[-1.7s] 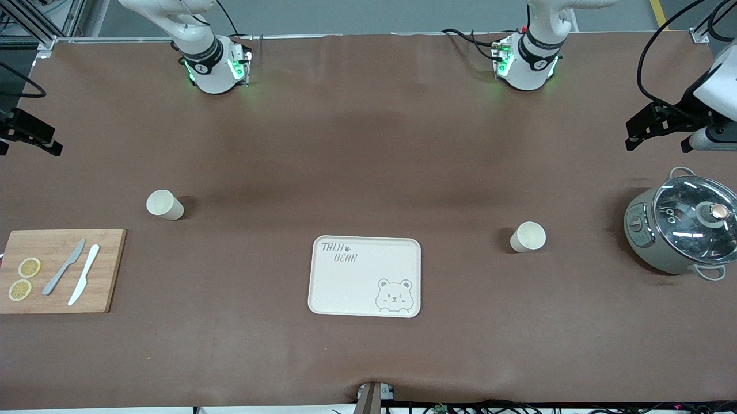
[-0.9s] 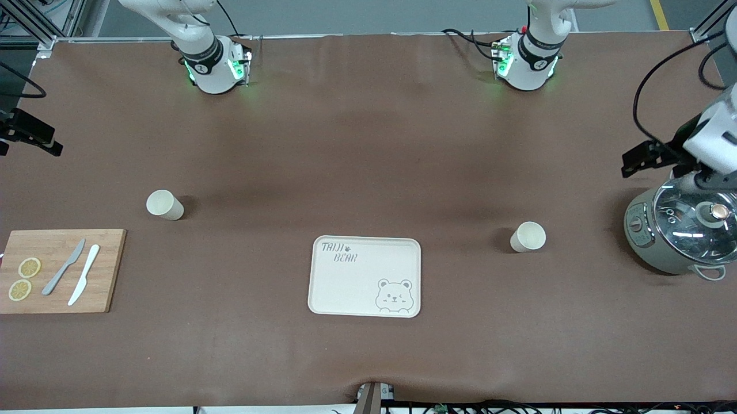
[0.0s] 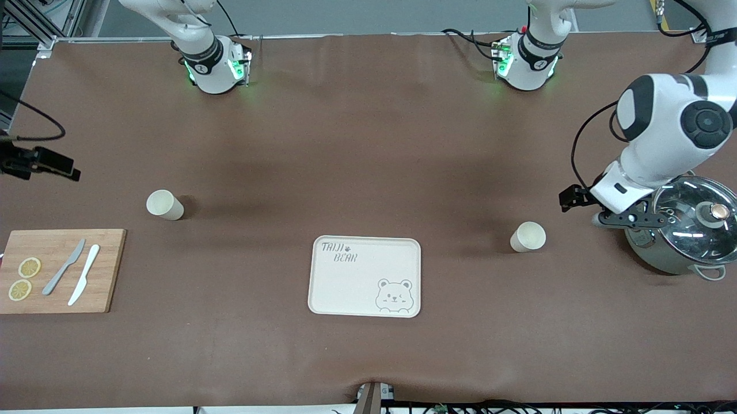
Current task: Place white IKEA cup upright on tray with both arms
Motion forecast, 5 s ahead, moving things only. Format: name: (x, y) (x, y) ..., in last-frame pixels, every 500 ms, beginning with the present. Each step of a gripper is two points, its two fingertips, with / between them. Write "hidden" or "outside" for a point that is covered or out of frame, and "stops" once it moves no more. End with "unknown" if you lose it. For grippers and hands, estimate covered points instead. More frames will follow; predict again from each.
white cup: (527, 237) (527, 237) (527, 237) (526, 236) (512, 237) (485, 244) (440, 251) (404, 254) stops
white cup: (165, 205) (165, 205) (165, 205) (165, 205) (165, 205) (165, 205) (165, 205) (165, 205) (164, 205) (162, 205) (134, 210)
robot's left gripper: (562, 210)/(599, 212) (543, 219)/(575, 222) (529, 236)/(554, 236) (530, 237)/(540, 237) (521, 237)/(522, 237) (498, 248)/(499, 248) (450, 254)/(451, 254) (409, 254)/(410, 254) (409, 253)/(411, 253) (414, 266)/(437, 262) (463, 260)/(500, 251)
robot's right gripper: (32, 176)/(77, 178) (33, 191)/(78, 193) (56, 203)/(98, 204) (66, 212)/(104, 215) (68, 213)/(103, 218) (85, 221)/(117, 223) (102, 209)/(131, 211) (122, 200)/(144, 202) (140, 201)/(155, 203) (150, 201)/(151, 201) (123, 204)/(124, 204)

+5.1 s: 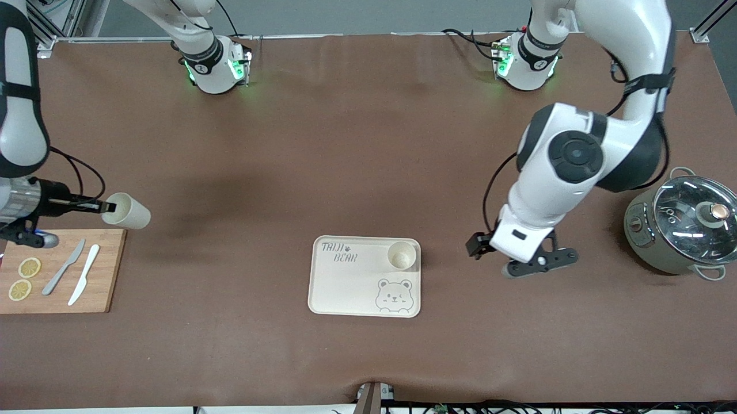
white cup: (127, 212) (128, 233) (176, 243) (229, 263) (272, 261) (315, 259) (325, 256) stops
robot's left gripper: (475, 256)/(513, 247) (578, 234)/(622, 226) (645, 212)/(692, 203) (671, 177)/(720, 166) (676, 144)/(731, 138) (669, 121)/(723, 116) (666, 122)/(720, 117) (665, 122)/(719, 117) (657, 123)/(711, 120) (655, 123)/(709, 120) (663, 122)/(717, 118)
robot's right gripper: (113, 207)/(114, 207) (112, 229)/(113, 229) (160, 240)/(161, 240) (217, 258)/(217, 258) (275, 254)/(276, 254) (310, 254)/(311, 255) (319, 249)/(321, 250) (306, 240)/(327, 253) (276, 243)/(302, 262) (225, 255)/(255, 273) (138, 242)/(171, 255)

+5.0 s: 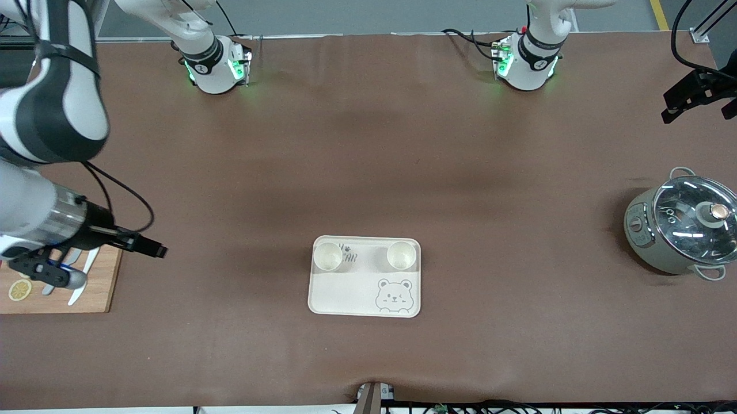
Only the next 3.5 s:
robot's left gripper: (663, 122)/(718, 118) (677, 118)/(733, 113) (676, 119)/(733, 114) (674, 119)/(731, 114) (670, 119)/(726, 115) (658, 120)/(713, 118) (653, 119)/(708, 121) (644, 119)/(698, 122)
robot's right gripper: (128, 241)/(162, 252) (48, 202)/(89, 205) (43, 190)/(85, 191) (47, 160)/(90, 159) (13, 148)/(60, 150) (4, 148)/(53, 149) stops

